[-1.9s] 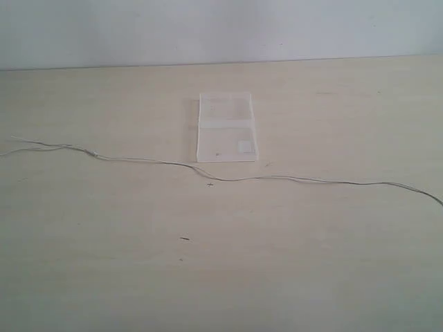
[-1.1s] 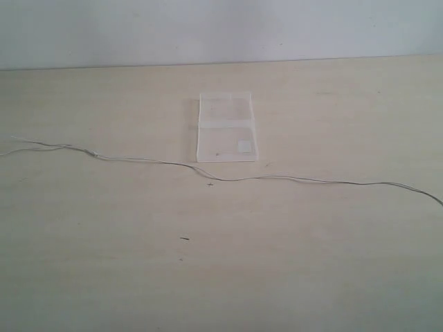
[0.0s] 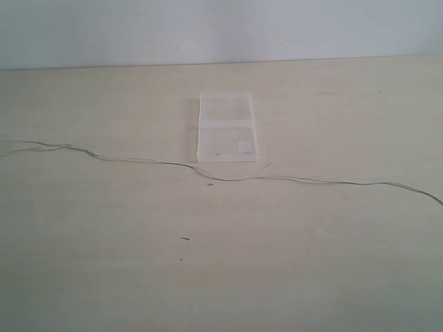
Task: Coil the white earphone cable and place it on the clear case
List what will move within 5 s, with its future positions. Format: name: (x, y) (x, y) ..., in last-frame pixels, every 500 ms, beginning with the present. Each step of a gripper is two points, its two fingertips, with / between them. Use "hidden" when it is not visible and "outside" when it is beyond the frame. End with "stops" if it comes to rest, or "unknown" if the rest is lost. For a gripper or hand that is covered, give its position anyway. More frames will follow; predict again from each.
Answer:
white earphone cable: (215, 176) (215, 176) (215, 176) (215, 176) (215, 176) (215, 176) (215, 176) (215, 176) (215, 175) (215, 169) (215, 129)
right gripper: outside (334, 168)/(317, 161) (306, 176)/(293, 169) (283, 185)/(273, 179) (278, 194)/(269, 186) (239, 183)/(230, 177) (213, 179)/(213, 175) (196, 179)/(208, 178) (182, 178)/(205, 177) (179, 167)/(204, 163) (165, 68)/(196, 72)

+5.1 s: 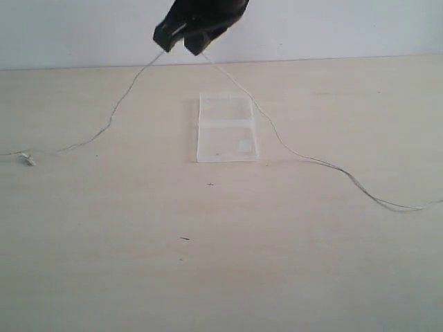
white earphone cable: (215, 119) (219, 100) (255, 93) (281, 121) (245, 121) (256, 122) (248, 124) (246, 124) (257, 124) (251, 124) (255, 124)
left gripper: outside outside outside outside outside outside outside outside outside (184, 72)/(156, 28) (269, 99)/(234, 47)

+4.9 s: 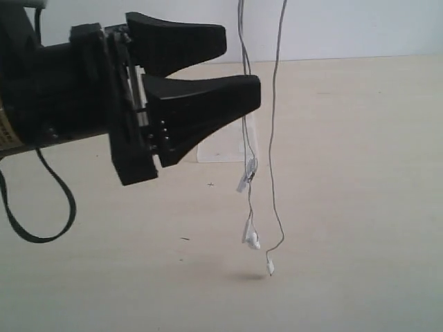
white earphone cable: (260, 124) (233, 124) (252, 124) (244, 124) (239, 126) (237, 128) (238, 131) (235, 129) (227, 118) (223, 122) (215, 143)
left gripper: (259, 92)/(224, 40) (311, 128)/(275, 76) (322, 135)/(286, 84) (311, 116)/(291, 88) (299, 122)/(291, 109) (294, 135)/(291, 130) (296, 147)/(294, 141) (298, 143)/(296, 136) (292, 108)/(290, 102) (288, 90)/(286, 85) (291, 97)/(289, 91)

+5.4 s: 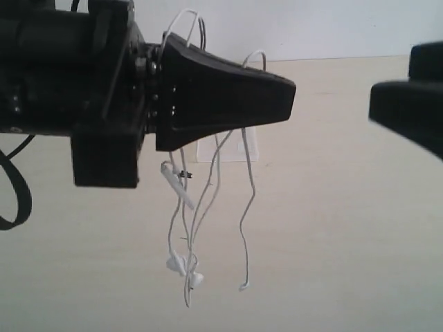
white earphone cable: (209, 159) (211, 117) (215, 96) (215, 91) (210, 86) (202, 80) (194, 73) (196, 74) (198, 74) (199, 72) (201, 71)
left gripper: (293, 102)/(291, 96) (288, 34)/(285, 30) (272, 5)/(270, 3) outside outside outside outside outside outside outside outside
right gripper: (372, 102)/(411, 62) (313, 147)/(354, 87) (247, 152)/(292, 82) (202, 142)/(247, 78) (176, 129)/(223, 71) (166, 118)/(215, 62) (156, 107)/(206, 54) (156, 99)/(194, 64) (156, 92)/(183, 74) (156, 95)/(186, 72) (152, 98)/(197, 65)

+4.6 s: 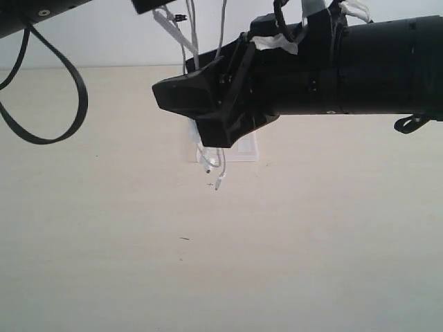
white earphone cable: (199, 71) (201, 71) (196, 76) (195, 75) (195, 74) (199, 72) (208, 69) (217, 67) (221, 68) (224, 70) (234, 81)
right gripper: (156, 96)/(188, 70) (152, 99)/(199, 64) (141, 113)/(192, 77) (156, 96)/(208, 64) (159, 93)/(211, 60) (154, 97)/(198, 66) (163, 83)/(196, 63) (173, 69)/(193, 59) (186, 66)/(196, 61) (198, 71)/(204, 67) (215, 83)/(220, 79)

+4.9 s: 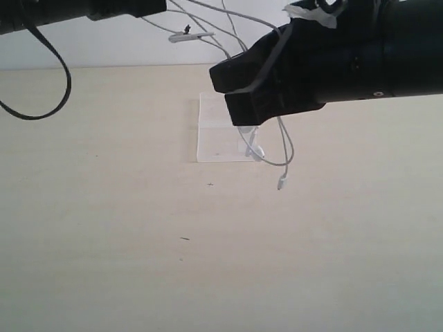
white earphone cable: (231, 78) (243, 94) (258, 109) (261, 121) (263, 127) (273, 118) (285, 115) (290, 120) (261, 116) (237, 105) (229, 95)
left gripper: (197, 0)/(195, 0) (207, 21)/(204, 17) (230, 34)/(228, 29) (231, 14)/(228, 10) (236, 15)/(233, 11) (249, 62)/(247, 57) (251, 129)/(249, 123) (209, 108)/(207, 103) (138, 48)/(136, 44) (92, 37)/(91, 33) (68, 50)/(66, 46)
right gripper: (213, 80)/(217, 75) (224, 99)/(229, 95) (233, 122)/(237, 117) (241, 154)/(246, 149) (244, 167)/(249, 162) (258, 151)/(263, 146) (278, 125)/(283, 121) (289, 114)/(294, 110) (263, 104)/(268, 101) (239, 93)/(244, 91) (230, 85)/(235, 83)

